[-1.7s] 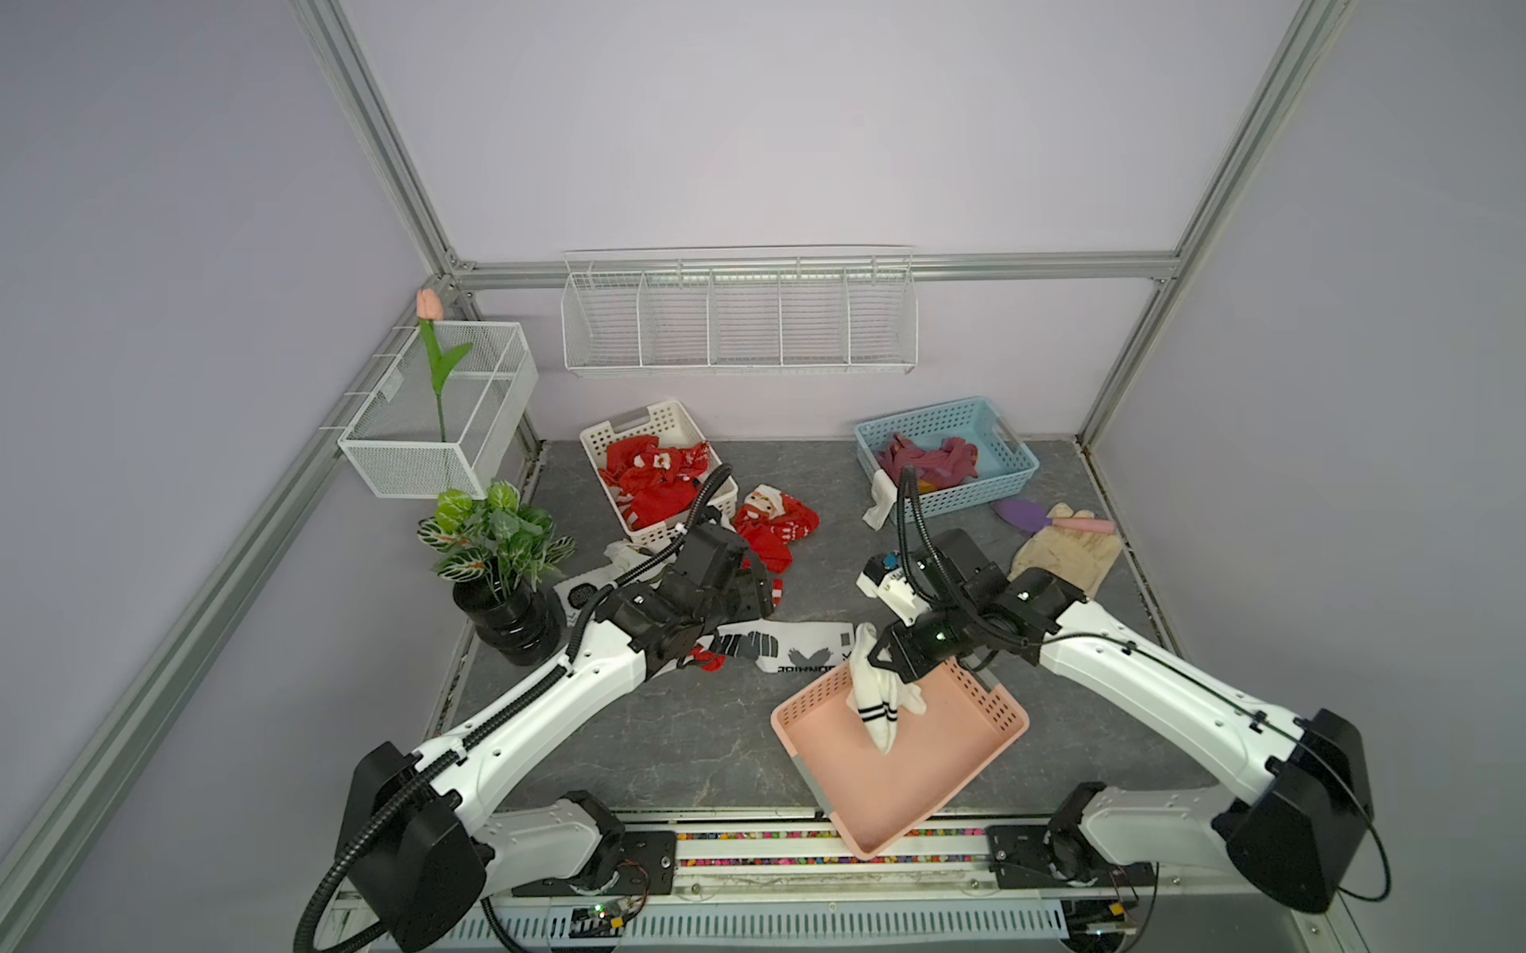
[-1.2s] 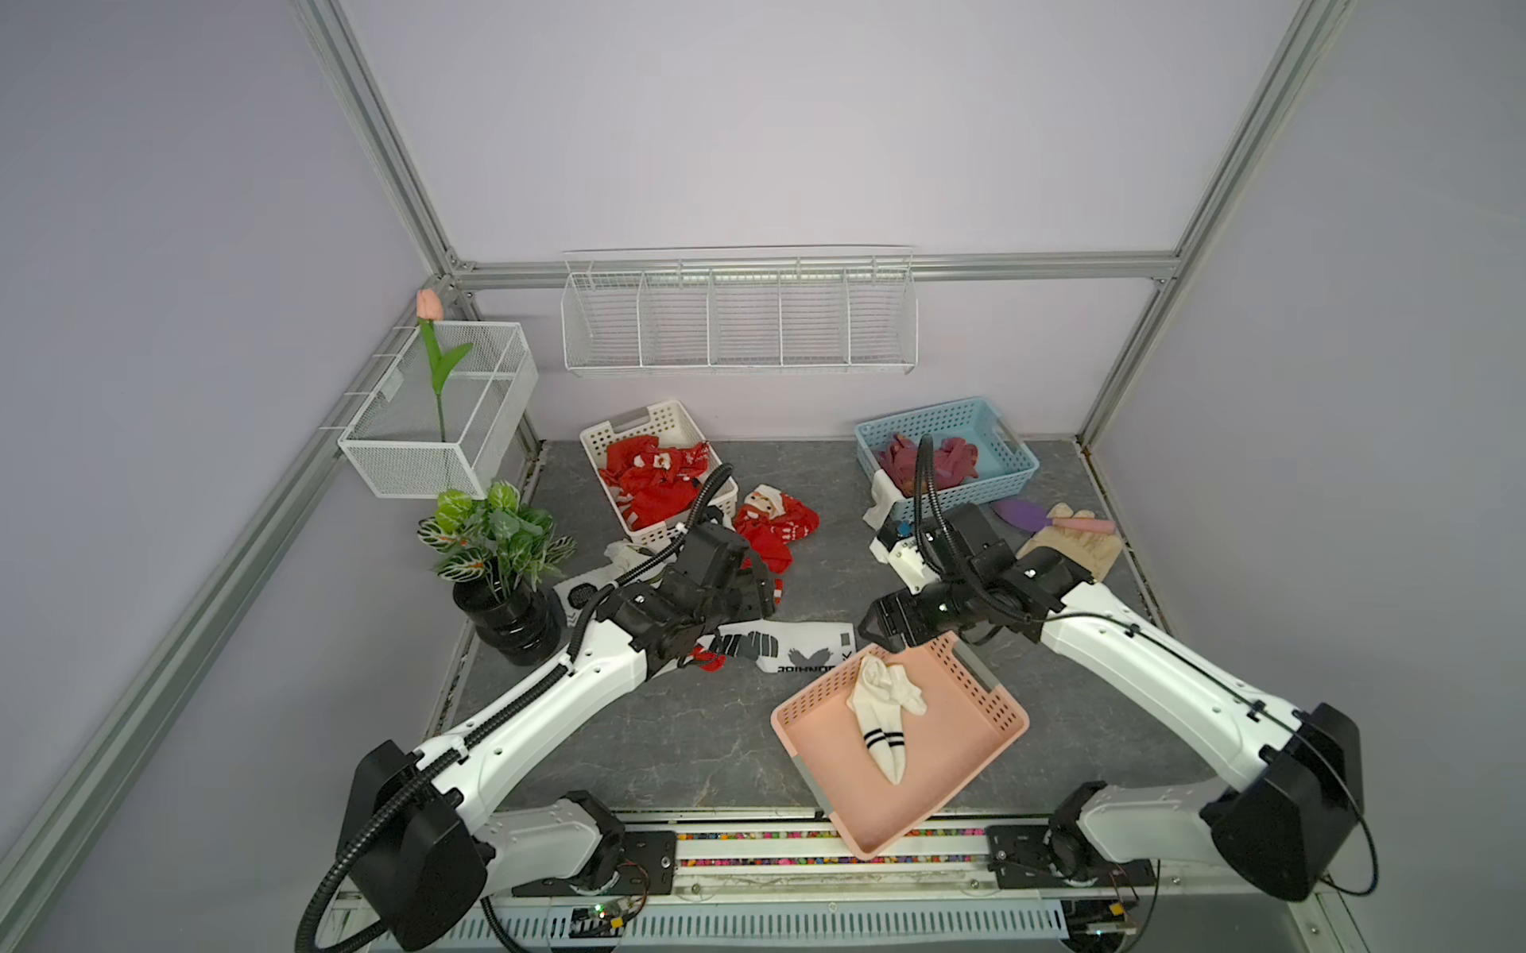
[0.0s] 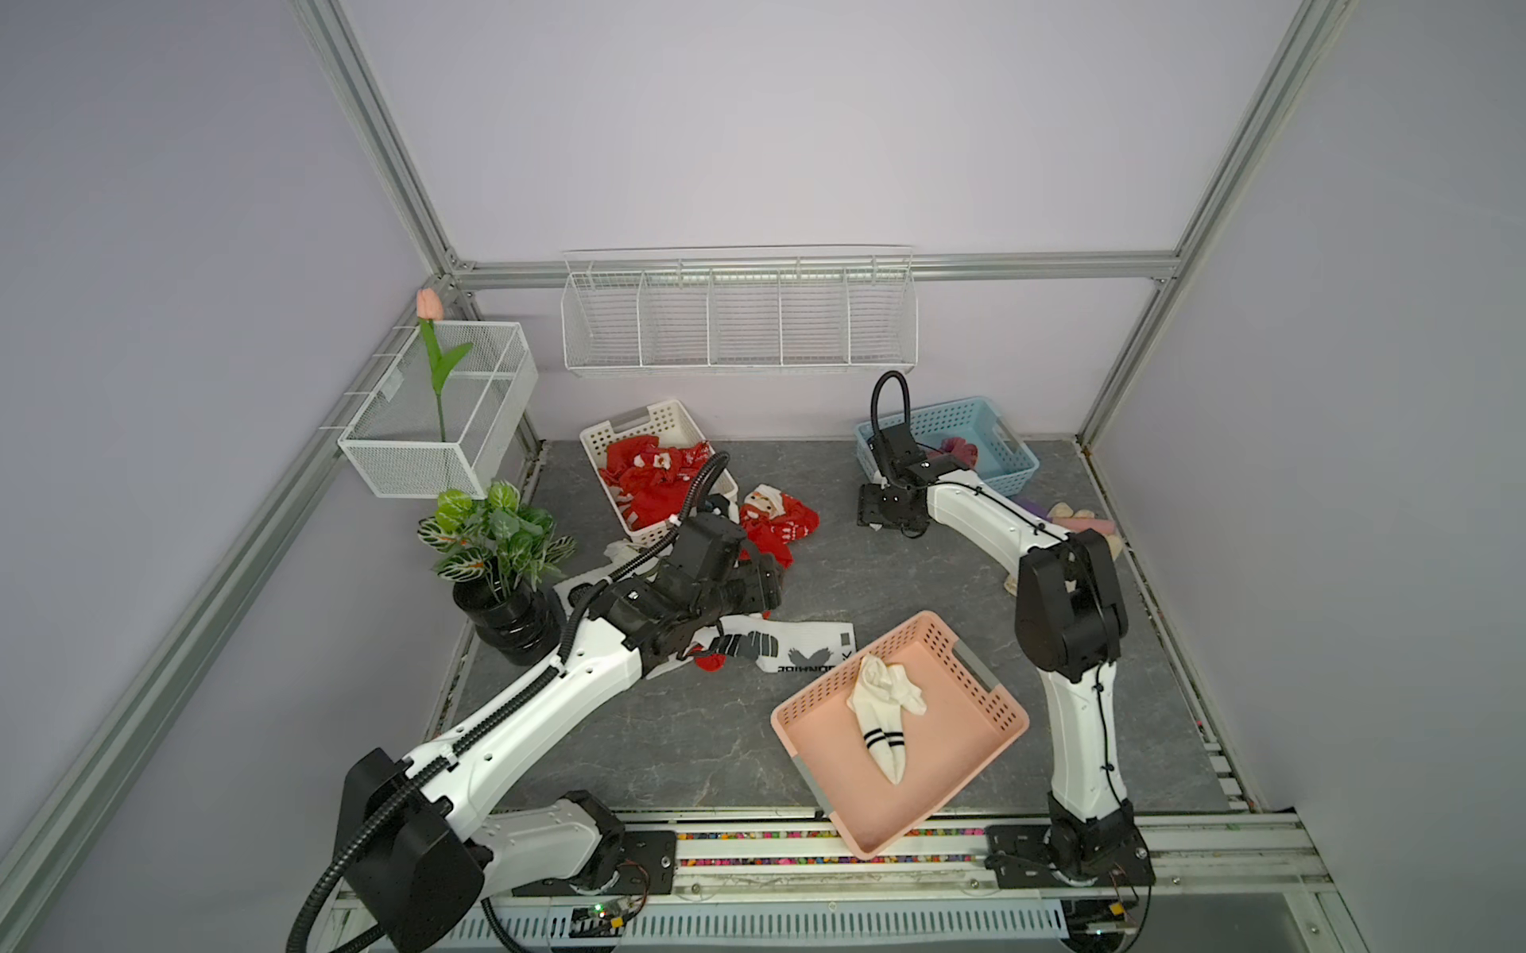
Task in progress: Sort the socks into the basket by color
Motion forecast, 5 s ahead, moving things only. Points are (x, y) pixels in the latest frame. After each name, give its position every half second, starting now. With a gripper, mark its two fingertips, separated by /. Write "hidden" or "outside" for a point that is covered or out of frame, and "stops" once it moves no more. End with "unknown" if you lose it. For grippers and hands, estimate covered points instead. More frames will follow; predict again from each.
cream sock with black stripes: (880, 498) hidden hidden hidden (856, 536) (860, 641) (836, 724) (830, 739) stops
white sock with gray patches: (780, 643) (780, 643) (780, 643) (780, 643) (780, 643) (780, 643) (780, 643) (780, 643) (779, 639) (777, 629) (754, 567)
robot's left gripper: (737, 575)/(778, 571) (738, 570)/(779, 566) (737, 570)/(778, 567) (736, 570)/(779, 566) (729, 568)/(775, 564) (717, 575)/(768, 568) (696, 590)/(757, 578) (641, 583)/(703, 558) (620, 602)/(680, 573) stops
robot's right gripper: (866, 513)/(901, 517) (870, 508)/(890, 513) (880, 516)/(882, 516) (871, 484)/(872, 484) (862, 520)/(864, 520) (865, 657)/(867, 656) (859, 699)/(890, 677) (763, 643)/(795, 618) (732, 662)/(756, 637) (743, 626)/(744, 624) (755, 557)/(756, 556)

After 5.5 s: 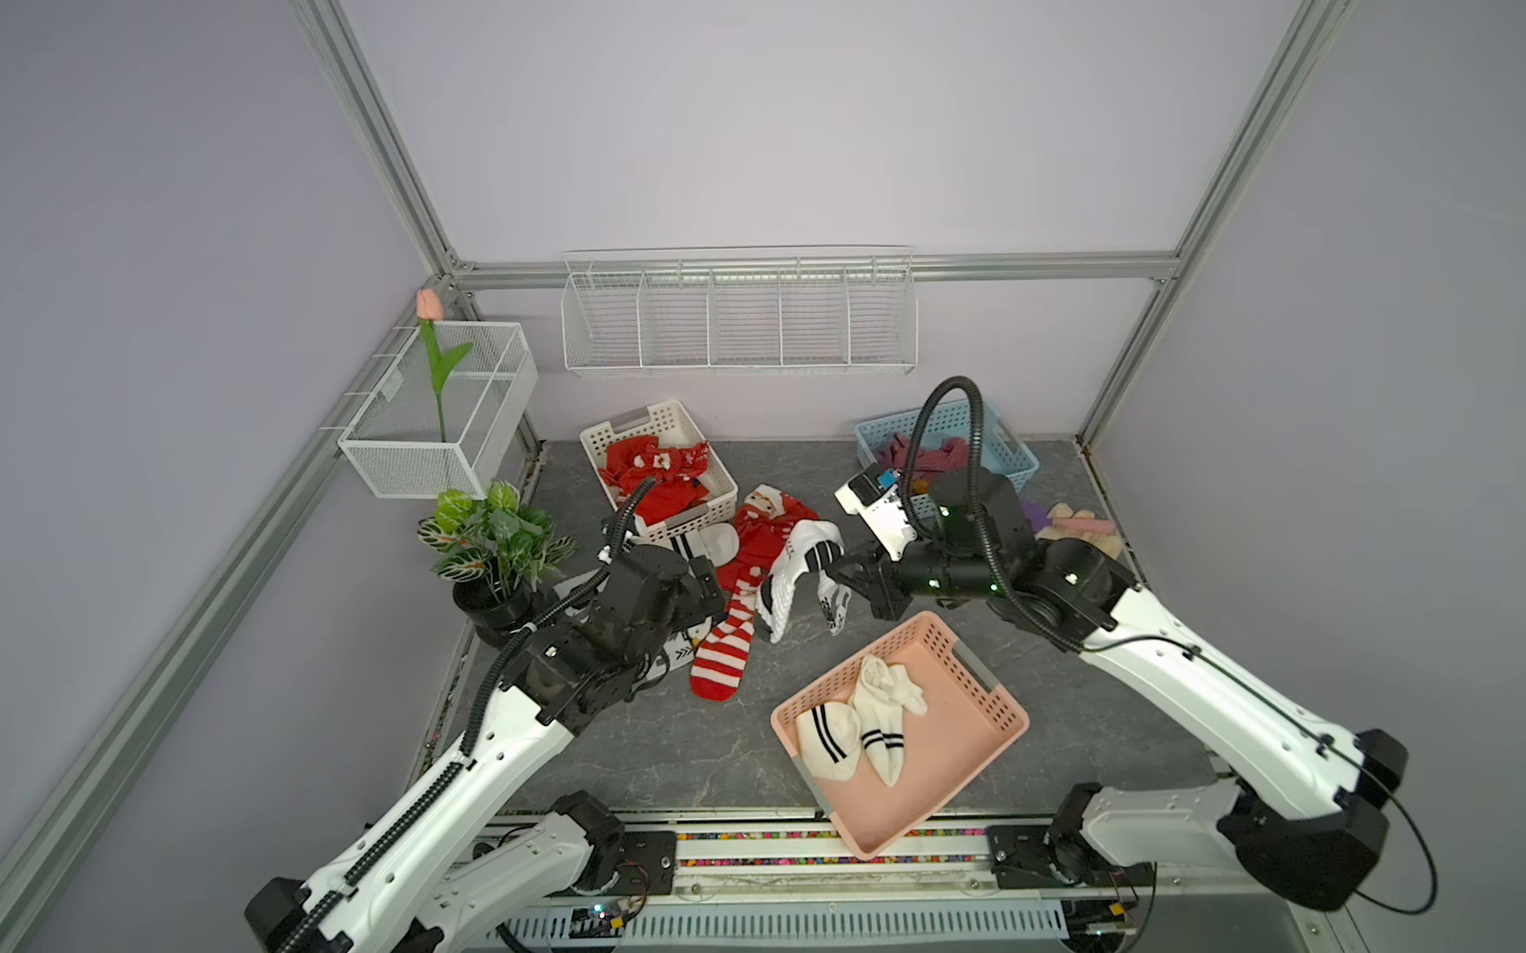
white sock with gray patches: (801, 577) (864, 651) (901, 712) stops
robot's left gripper: (645, 588)/(709, 566) (666, 579)/(729, 559) (672, 579)/(735, 558) (658, 582)/(719, 559) (649, 590)/(708, 568) (625, 591)/(677, 567) (651, 580)/(677, 569) (659, 566)/(659, 566) (660, 561)/(660, 561) (664, 549)/(664, 549) (671, 548)/(671, 548)
robot's right gripper: (826, 565)/(828, 563) (928, 640)/(929, 638) (889, 714)/(891, 713) (857, 730)/(885, 710) (863, 651)/(899, 626) (846, 626)/(881, 608) (843, 619)/(877, 603) (833, 612)/(867, 599) (827, 606)/(860, 594) stops

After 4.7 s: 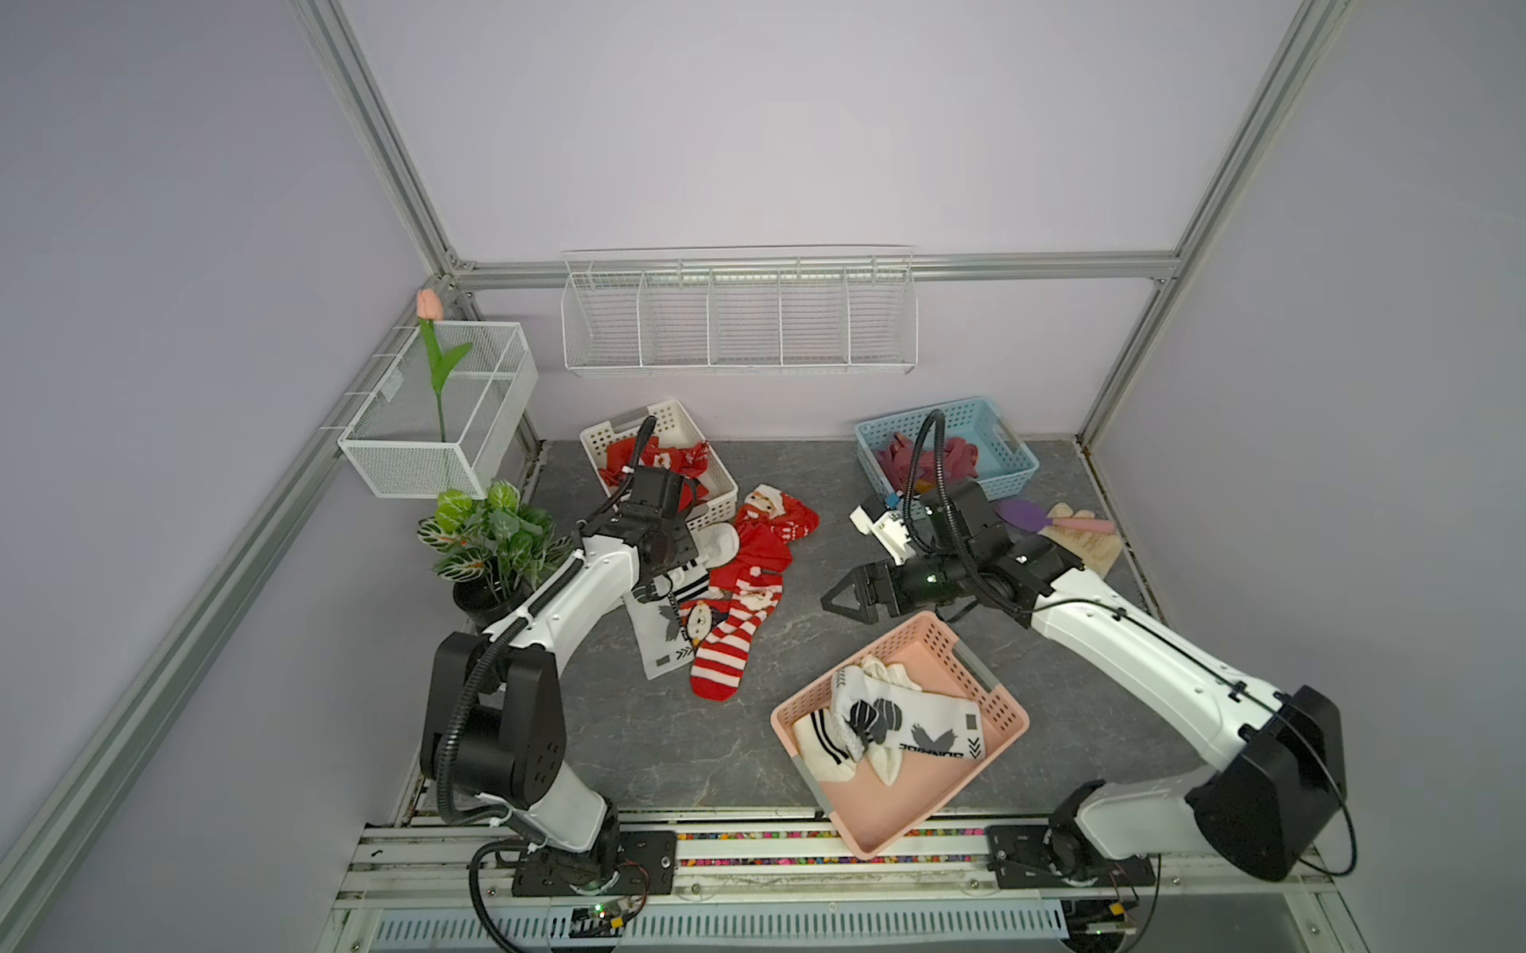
plain white sock: hidden hidden (663, 588) (663, 588) (663, 588) (671, 592) (726, 616) (830, 663) (876, 703) (895, 733) (903, 755)
robot's left gripper: (668, 552)/(668, 552) (680, 543)/(680, 543) (686, 532)/(686, 532) (629, 552)/(669, 533) (619, 576)/(664, 554) (621, 582)/(665, 561) (618, 597)/(664, 574) (652, 598)/(697, 578) (678, 592)/(723, 575) (682, 583)/(730, 567) (656, 584)/(704, 566)
robot's right gripper: (823, 602)/(856, 591) (821, 601)/(853, 592) (780, 594)/(812, 583) (671, 601)/(703, 580) (659, 602)/(692, 577) (678, 593)/(679, 592) (699, 553)/(700, 552) (830, 619)/(831, 618) (889, 713)/(890, 713) (872, 709)/(912, 693) (866, 664)/(909, 646)

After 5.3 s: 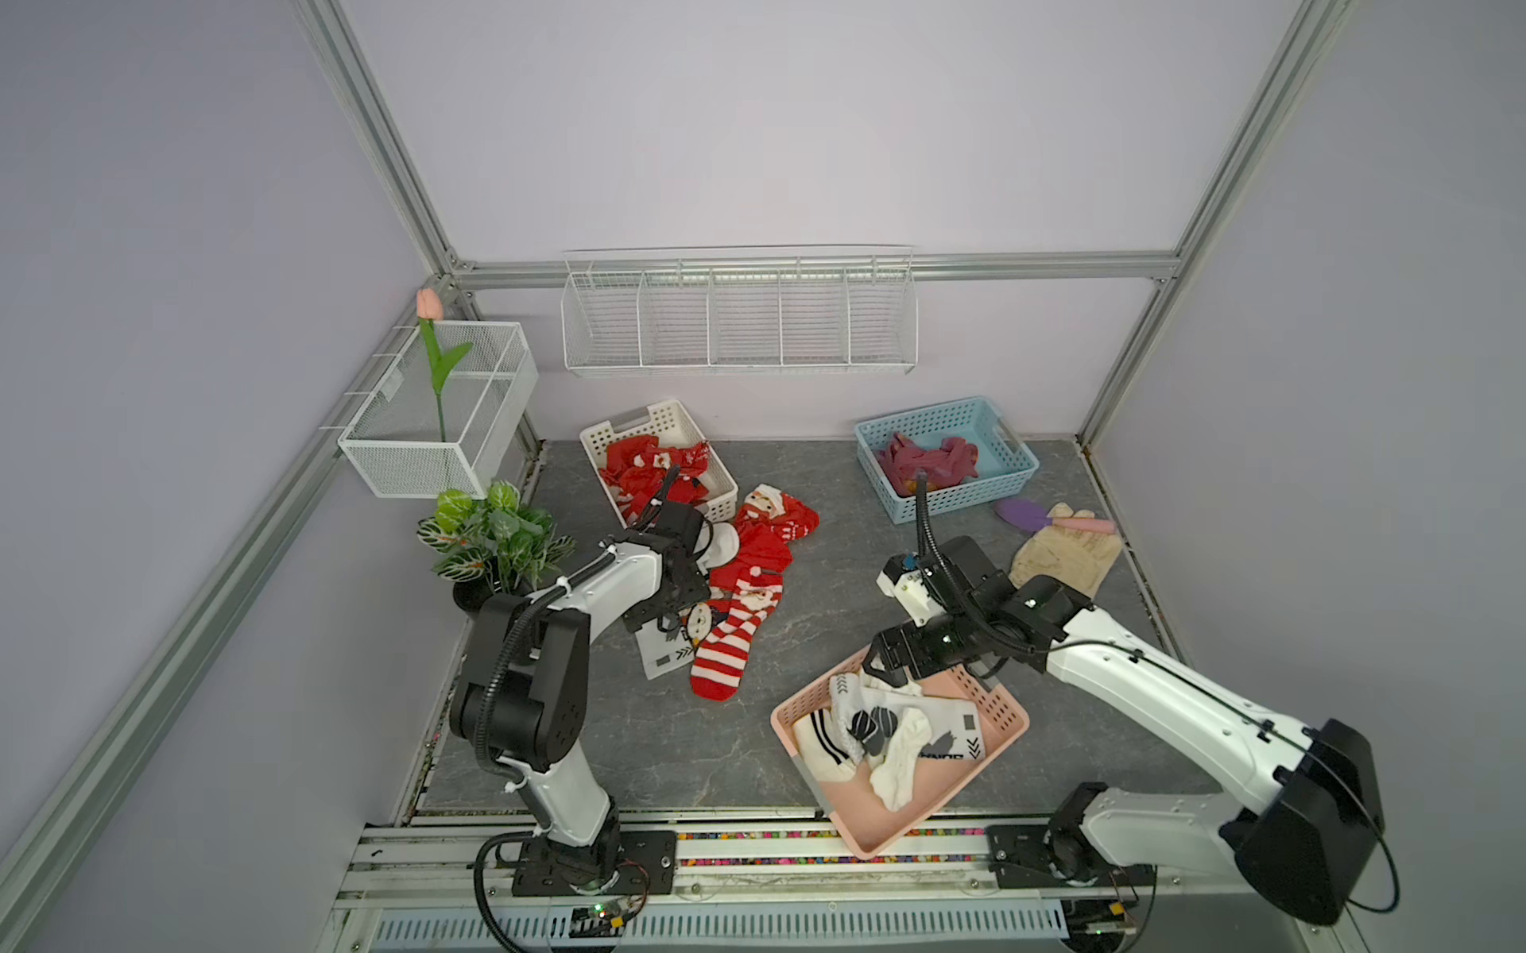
white sock with gray patches: (641, 619) (641, 619) (641, 623) (641, 621) (652, 617) (678, 601) (711, 567) (806, 555) (877, 648) (901, 660) (905, 680)
robot's left gripper: (640, 617)/(688, 596) (630, 633)/(680, 605) (629, 634)/(670, 608) (653, 617)/(653, 617) (671, 593)/(671, 593) (700, 562)/(700, 562) (727, 532)/(727, 532) (811, 553)/(811, 553) (880, 657)/(880, 657) (903, 696)/(903, 696) (896, 693)/(896, 693)
robot's right gripper: (865, 665)/(908, 649) (866, 663)/(908, 650) (863, 663)/(905, 651) (861, 661)/(903, 649) (860, 659)/(901, 647) (867, 645)/(908, 635) (867, 637)/(909, 628) (893, 602)/(936, 600) (903, 574)/(946, 579) (904, 571)/(947, 575) (918, 572)/(963, 575)

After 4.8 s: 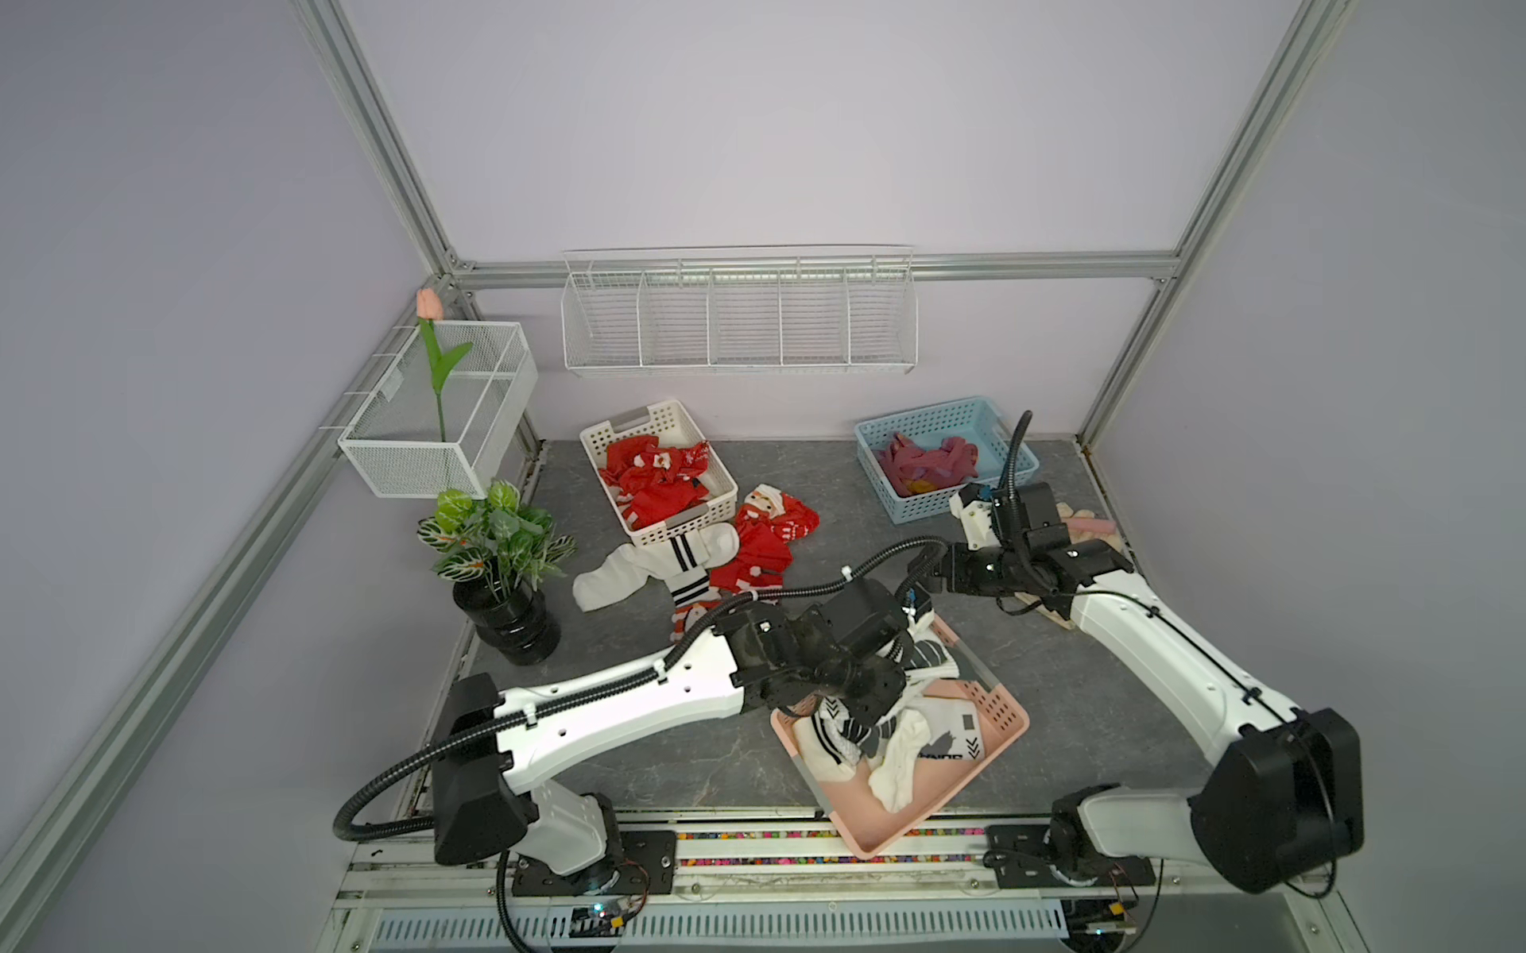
white sock with gray patches: (908, 669) (900, 697) stops
white sock with black bands: (663, 565) (663, 565) (663, 565) (663, 565) (663, 565) (663, 565) (663, 565) (663, 565) (669, 567) (686, 574) (702, 580)
red and white striped sock: (732, 639) (732, 639) (732, 639) (732, 639) (732, 639) (732, 639) (732, 639) (732, 639) (738, 640) (754, 644) (769, 647)
red sock with white face: (699, 622) (699, 622) (699, 622) hidden hidden (699, 622) (699, 622) (699, 622) (704, 625) (717, 633) (729, 642)
robot's left gripper: (895, 680)/(895, 680) (888, 707)/(888, 707) (883, 696)/(907, 720) (869, 650)/(904, 679) (761, 584)/(803, 587) (692, 580)/(736, 568) (647, 582)/(690, 566) (629, 583)/(671, 566) (655, 573)/(663, 570) (684, 581)/(684, 581) (710, 570)/(710, 570)
robot's right gripper: (912, 568)/(956, 571) (926, 574)/(971, 578) (933, 574)/(980, 579) (928, 575)/(976, 579) (876, 673)/(898, 670) (872, 694)/(904, 688) (875, 650)/(919, 638) (873, 639)/(916, 631) stops

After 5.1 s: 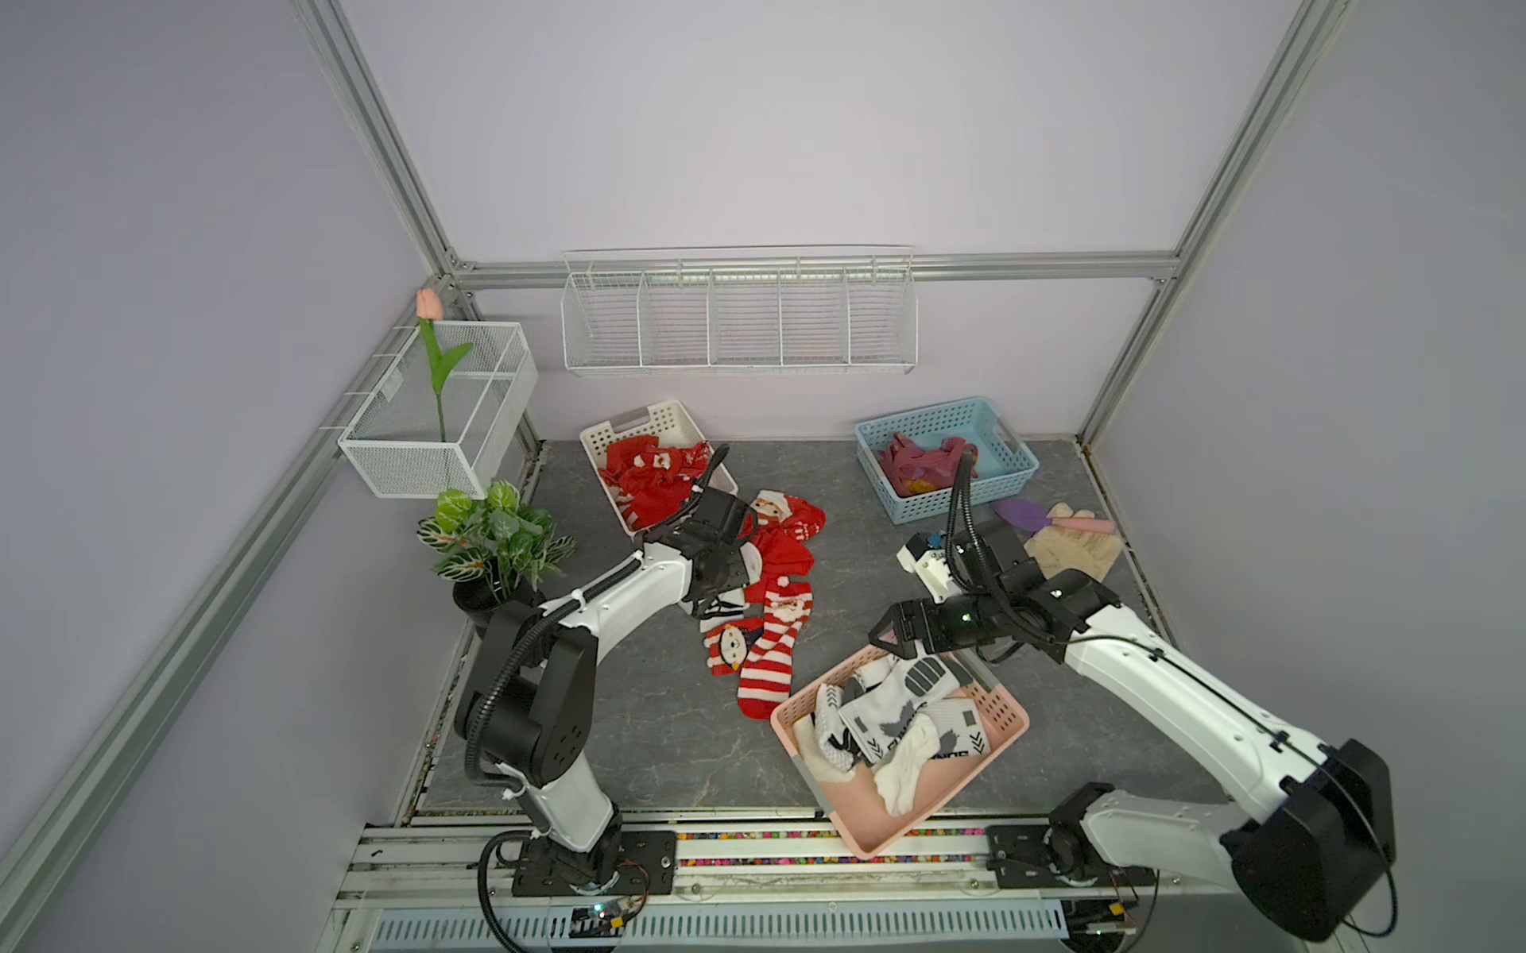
white sock with black bands: (706, 581) (704, 583) (702, 585) (701, 586) (701, 586) (701, 586) (701, 586) (701, 586) (698, 588) (689, 593) (677, 599)
robot's left gripper: (718, 576)/(721, 575) (703, 580)/(737, 570) (666, 580)/(708, 563) (639, 613)/(682, 588) (651, 617)/(687, 594) (661, 600)/(661, 600) (662, 593)/(662, 593) (672, 577)/(672, 577) (632, 551)/(658, 537) stops
robot's right gripper: (871, 637)/(912, 629) (871, 636)/(913, 628) (867, 636)/(909, 628) (862, 636)/(904, 628) (858, 637)/(901, 630) (855, 635)/(897, 628) (853, 632)/(894, 626) (796, 609)/(834, 598) (688, 610)/(720, 587) (631, 628)/(663, 592) (636, 626)/(650, 610)

